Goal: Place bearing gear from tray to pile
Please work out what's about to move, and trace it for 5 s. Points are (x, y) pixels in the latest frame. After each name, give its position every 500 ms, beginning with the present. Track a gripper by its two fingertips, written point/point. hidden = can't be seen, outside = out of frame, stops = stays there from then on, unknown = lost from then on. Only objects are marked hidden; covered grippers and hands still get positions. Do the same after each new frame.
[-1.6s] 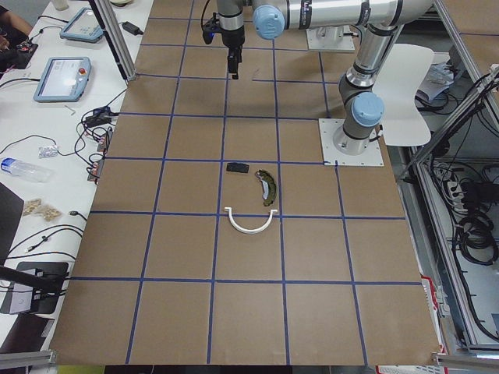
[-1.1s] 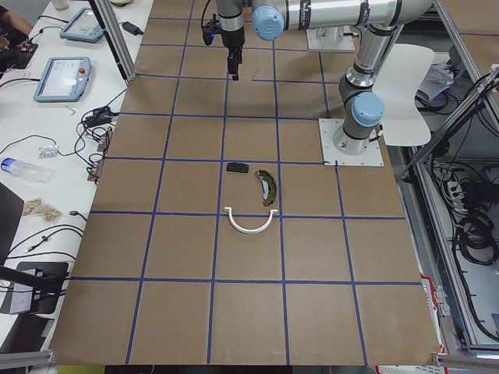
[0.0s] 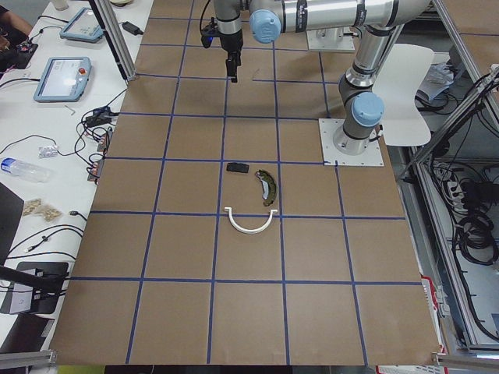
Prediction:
robot's right gripper: outside outside outside outside outside outside (234, 10)/(233, 8) (242, 50)/(241, 47) (249, 79)/(249, 76) (243, 72)/(241, 63) (231, 24)/(231, 13)

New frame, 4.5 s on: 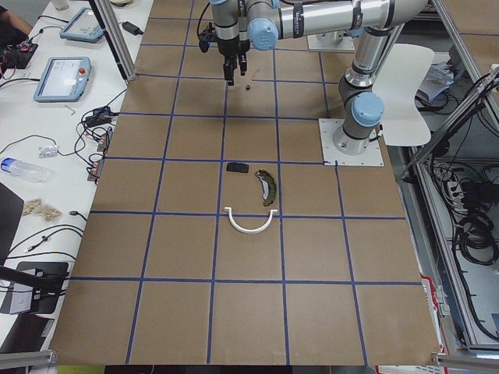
small black bearing gear: (248, 87) (248, 87) (248, 87) (248, 87) (248, 87) (248, 87) (248, 87) (238, 91) (228, 94) (223, 118) (227, 152)
robot's left gripper: (231, 86)/(234, 70) (234, 86)/(236, 71) (243, 85)/(243, 72) (244, 86)/(245, 74) (245, 90)/(246, 80) (248, 92)/(248, 84) (248, 91)/(249, 87) (244, 89)/(244, 86) (230, 89)/(230, 85) (223, 120)/(223, 115) (227, 159)/(227, 154)
robot's right gripper: (242, 71)/(240, 61) (231, 22)/(231, 11) outside outside outside outside outside outside outside outside outside

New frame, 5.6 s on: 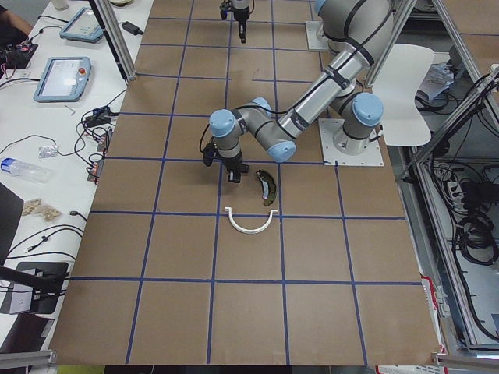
small black bearing gear: (243, 41) (245, 60) (248, 80) hidden hidden hidden (249, 89) (249, 89) (248, 89) (244, 88) (239, 86)
robot's left gripper: (238, 182)/(239, 177) (242, 186)/(243, 179) (238, 189)/(241, 171) (220, 165)/(225, 148) (214, 116)/(217, 101) (227, 87)/(229, 73) (237, 89)/(239, 75) (243, 96)/(245, 83) (247, 95)/(249, 84) (248, 95)/(249, 86) (246, 90)/(247, 87)
robot's right gripper: (245, 44)/(245, 40) (250, 78)/(249, 75) (247, 84)/(245, 76) (230, 46)/(228, 35) (231, 7)/outside outside outside outside outside outside outside

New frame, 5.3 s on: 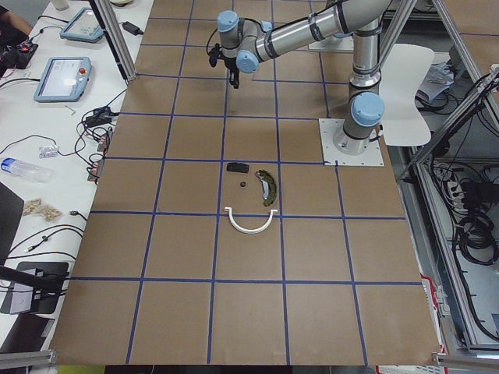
small black bearing gear: (236, 86) (228, 117) (221, 146) (227, 160) (233, 175) (239, 188) (241, 189) stops
robot's left gripper: (238, 88)/(238, 85) (220, 106)/(221, 102) (222, 148)/(223, 143) (231, 184)/(232, 179) (236, 190)/(237, 185) (239, 189)/(240, 184) (240, 190)/(241, 184) (241, 190)/(241, 185) (241, 190)/(242, 185) (242, 191)/(242, 185) (237, 196)/(240, 177)

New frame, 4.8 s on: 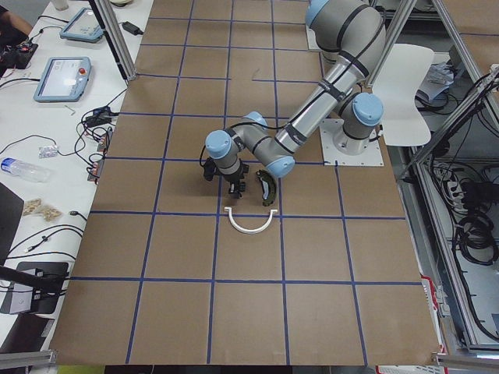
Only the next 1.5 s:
robot's left gripper: (240, 195)/(242, 180) (230, 188)/(232, 168) (211, 140)/(215, 121) (221, 85)/(223, 68)

